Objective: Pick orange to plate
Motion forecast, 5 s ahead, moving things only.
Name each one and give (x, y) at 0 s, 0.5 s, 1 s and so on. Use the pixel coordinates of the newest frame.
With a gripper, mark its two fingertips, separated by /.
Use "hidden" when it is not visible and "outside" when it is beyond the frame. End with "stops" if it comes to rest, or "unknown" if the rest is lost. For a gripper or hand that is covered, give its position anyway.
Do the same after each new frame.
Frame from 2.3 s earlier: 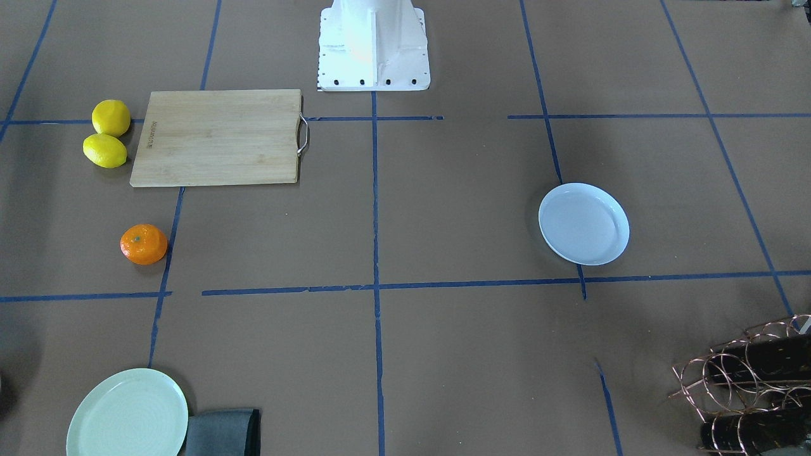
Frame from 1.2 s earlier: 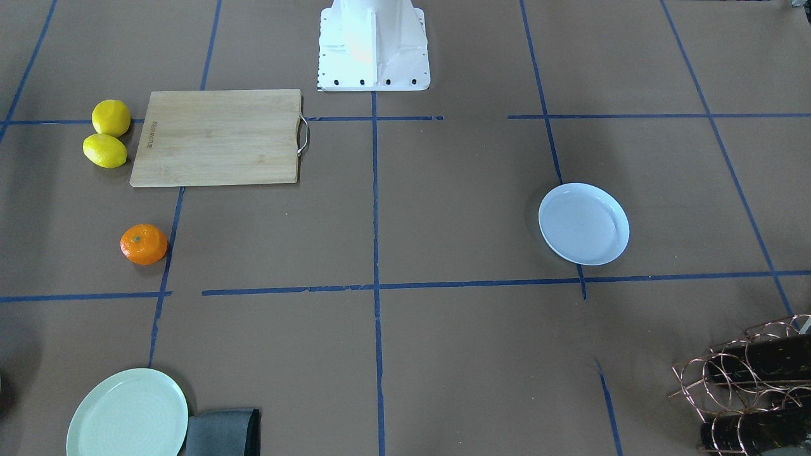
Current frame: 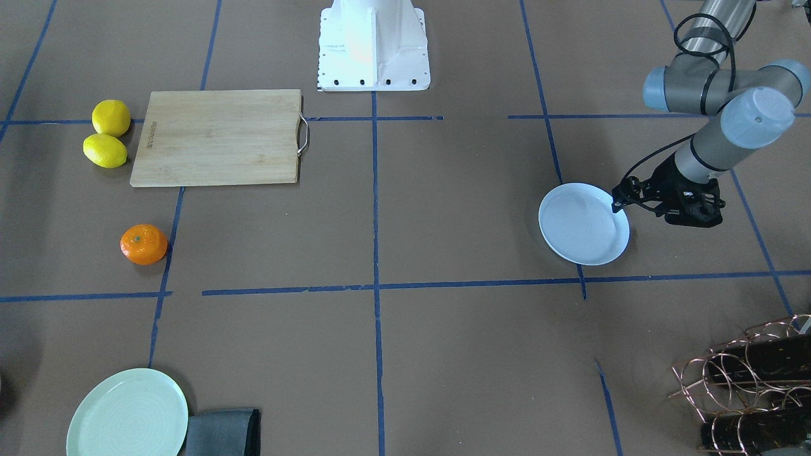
pale blue plate: (583, 224) (574, 221) (565, 217) (549, 213) (476, 205) (404, 197) (370, 194) stops
robot's left gripper: (654, 217)/(614, 213) (641, 223)/(606, 219) (614, 224)/(610, 223) (559, 218)/(557, 218) (433, 195)/(432, 195) (409, 194)/(408, 194) (415, 193)/(403, 193) (423, 192)/(397, 190) stops
robot's right gripper: outside outside outside outside outside outside (14, 174)/outside (89, 200)/(37, 210) (125, 210)/(73, 222) (146, 222)/(96, 234) (156, 230)/(106, 241)

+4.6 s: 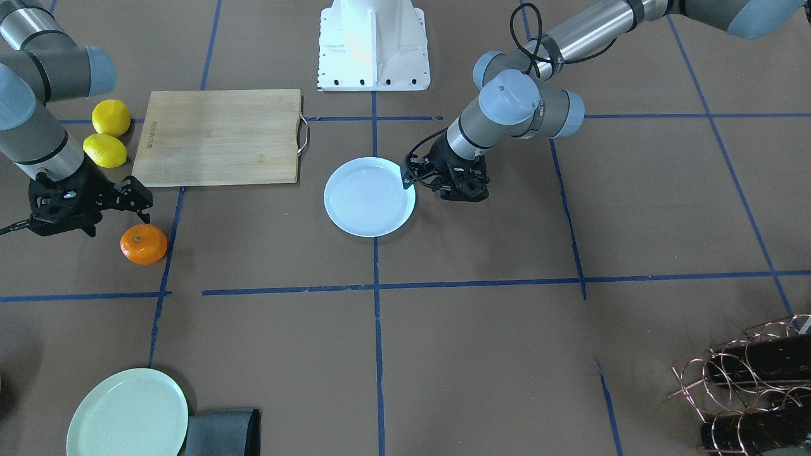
orange: (143, 243) (143, 243) (144, 243) (146, 243) (173, 238) (281, 204) (347, 178) (361, 183) (363, 188) (366, 194) (367, 196)
robot's left gripper: (429, 192)/(402, 189) (429, 192)/(403, 189) (429, 192)/(403, 189) (429, 192)/(403, 189) (428, 184)/(400, 180) (447, 165)/(419, 158) (455, 163)/(427, 155) (456, 165)/(428, 158) stops
robot's right gripper: (148, 224)/(98, 235) (158, 231)/(108, 241) (168, 236)/(120, 246) (166, 240)/(121, 249) (189, 236)/(151, 244) (307, 202)/(273, 205) (371, 177)/(339, 179) (380, 188)/(348, 188) (382, 196)/(350, 195) (387, 200)/(348, 198) (384, 182)/(342, 182)

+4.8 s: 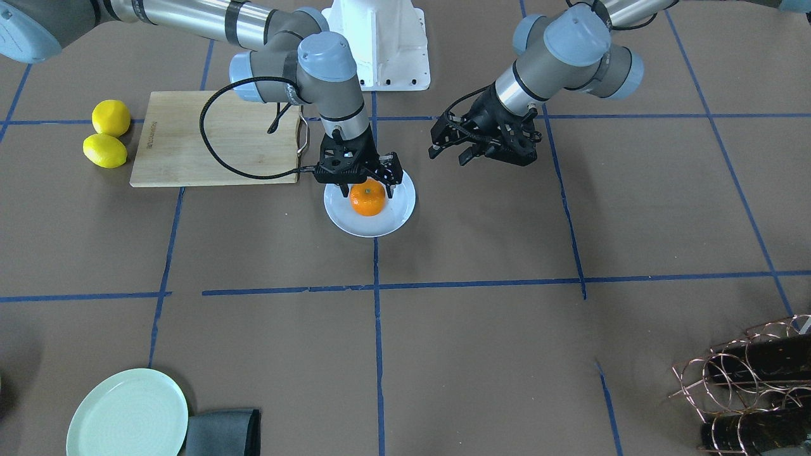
robot's left gripper: (457, 165)/(429, 158) (481, 169)/(454, 162) (575, 185)/(546, 174) (712, 193)/(678, 179) outside/(804, 171) outside/(808, 154) outside outside stops
robot's right gripper: (390, 197)/(349, 196) (349, 164)/(306, 164) (210, 158)/(162, 163) (19, 163)/outside outside outside outside outside outside outside outside

